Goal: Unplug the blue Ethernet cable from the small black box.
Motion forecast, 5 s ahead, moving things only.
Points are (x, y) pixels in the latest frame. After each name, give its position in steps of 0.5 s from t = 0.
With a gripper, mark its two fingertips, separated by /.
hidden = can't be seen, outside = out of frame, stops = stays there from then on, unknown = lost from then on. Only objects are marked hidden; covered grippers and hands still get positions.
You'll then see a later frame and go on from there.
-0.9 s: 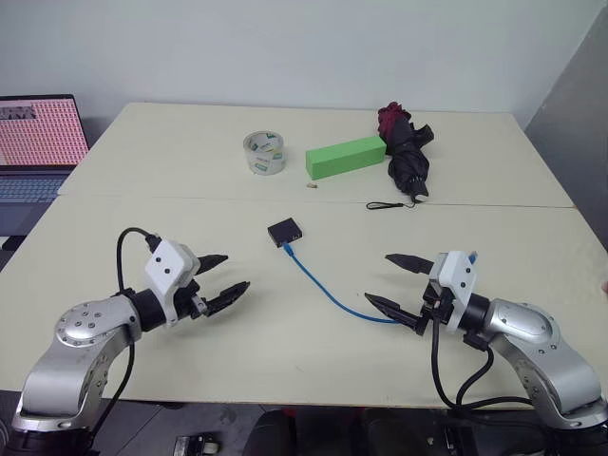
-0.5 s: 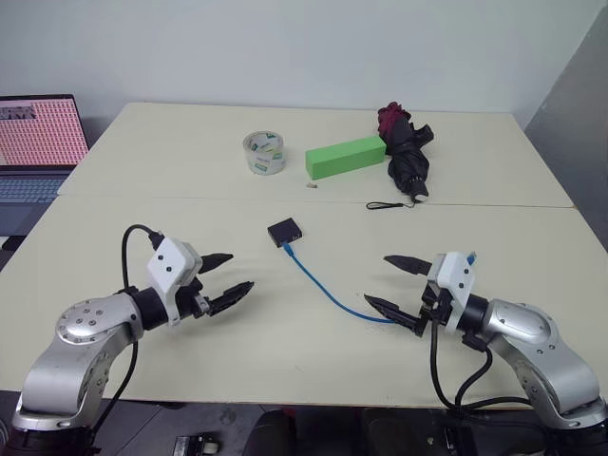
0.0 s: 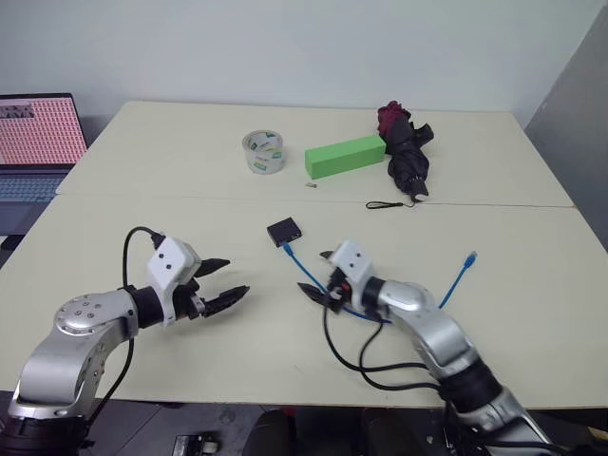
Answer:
small black box: (284, 232) (279, 231) (297, 240) (280, 255) (278, 260) (280, 264) (284, 270) (296, 274) (302, 276) (302, 276) (300, 282)
blue Ethernet cable: (380, 296) (375, 294) (404, 301) (410, 291) (413, 290) (415, 291) (420, 293) (428, 297) (431, 299) stops
left gripper: (230, 261)/(250, 287) (225, 251)/(246, 276) (236, 251)/(256, 272) (273, 258)/(285, 275) (283, 263)/(292, 278) (287, 265)/(292, 275) (292, 271)/(294, 278) (303, 272)/(304, 282) (308, 274)/(309, 284) (308, 275)/(309, 285) (306, 280)/(306, 290)
right gripper: (319, 254)/(296, 283) (294, 247)/(286, 252) (315, 252)/(311, 257) (307, 258)/(307, 267) (306, 260)/(308, 270) (308, 263)/(310, 273) (318, 270)/(322, 290) (326, 273)/(325, 298) (323, 276)/(320, 299) (321, 280)/(320, 291) (327, 283)/(325, 291)

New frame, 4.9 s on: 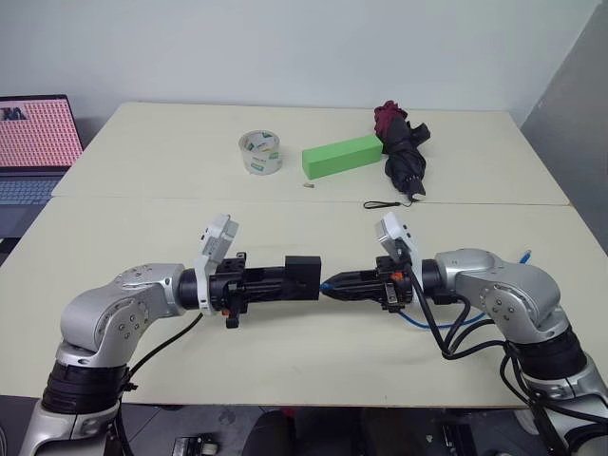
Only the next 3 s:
small black box: (302, 278) (292, 294) (290, 289) (275, 252) (261, 244) (248, 236) (240, 232)
blue Ethernet cable: (432, 301) (444, 305) (449, 272) (451, 273) stops
left gripper: (308, 276)/(309, 287) (298, 293)/(297, 303) (295, 288)/(295, 297) (280, 248)/(283, 258) (250, 253)/(263, 266) (220, 258)/(242, 274) (201, 261)/(230, 278)
right gripper: (323, 283)/(321, 291) (343, 283)/(341, 293) (360, 208)/(356, 213) (362, 203)/(348, 230) (364, 216)/(350, 244) (366, 228)/(351, 258) (368, 236)/(352, 266)

